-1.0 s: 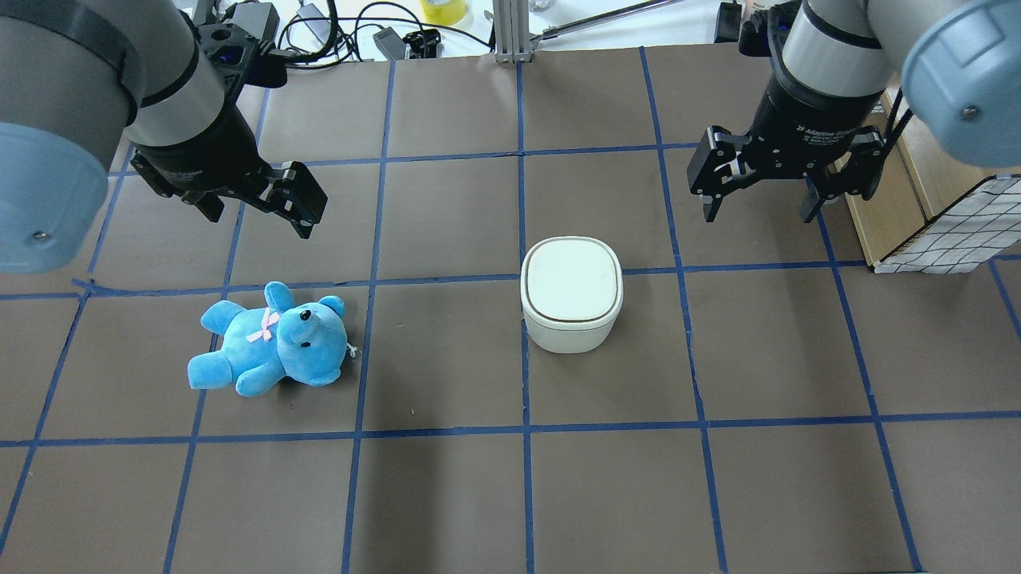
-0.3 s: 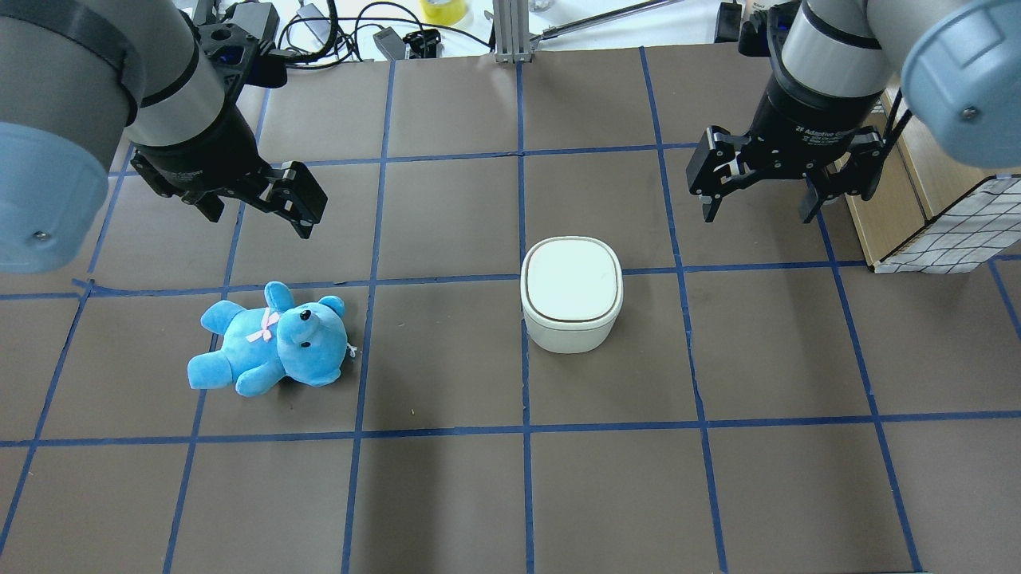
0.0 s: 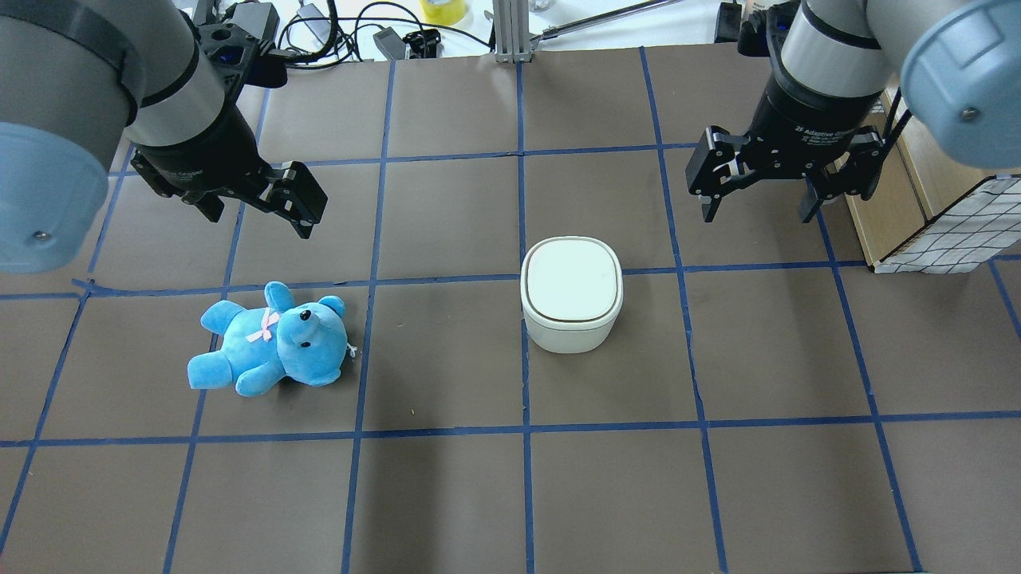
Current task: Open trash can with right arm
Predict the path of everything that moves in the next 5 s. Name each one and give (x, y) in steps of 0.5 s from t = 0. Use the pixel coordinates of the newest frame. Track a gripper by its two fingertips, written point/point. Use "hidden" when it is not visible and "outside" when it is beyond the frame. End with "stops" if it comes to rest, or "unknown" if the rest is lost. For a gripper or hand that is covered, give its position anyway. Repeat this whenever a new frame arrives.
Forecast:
robot's right gripper: (711, 216)/(800, 217) (711, 216)/(800, 217) (709, 217)/(798, 218) (707, 218)/(796, 219) (708, 218)/(798, 219) (712, 219)/(801, 220) (711, 220)/(800, 220) (712, 224)/(780, 225) (717, 242)/(717, 242) (646, 251)/(646, 251) (617, 271)/(617, 271)

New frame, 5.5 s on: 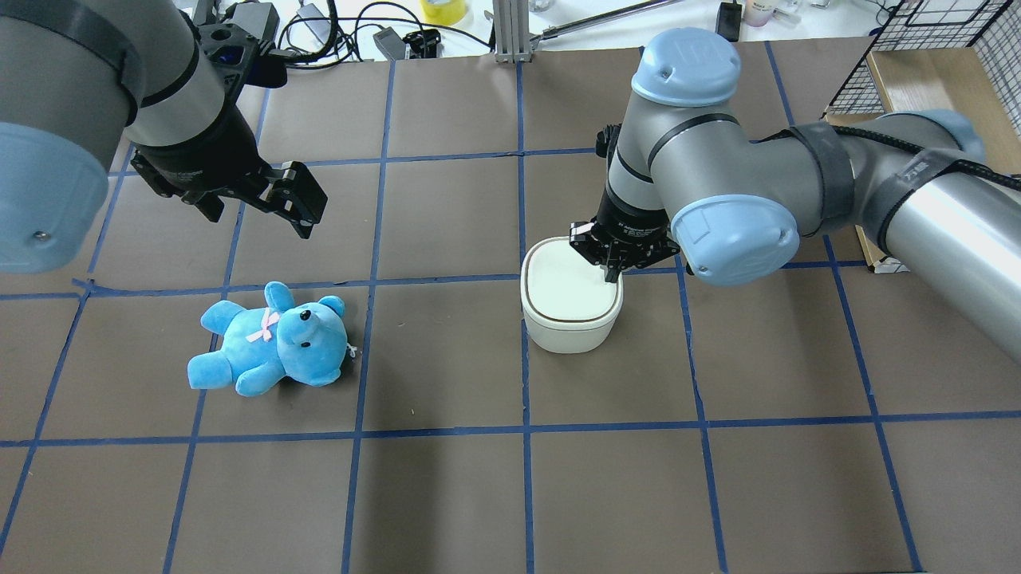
robot's right gripper: (612, 277)/(613, 277) (607, 287)/(607, 287) (607, 282)/(607, 282) (609, 234)/(617, 235) (620, 208)/(685, 212) (662, 206)/(743, 209) (688, 222)/(774, 221) stops

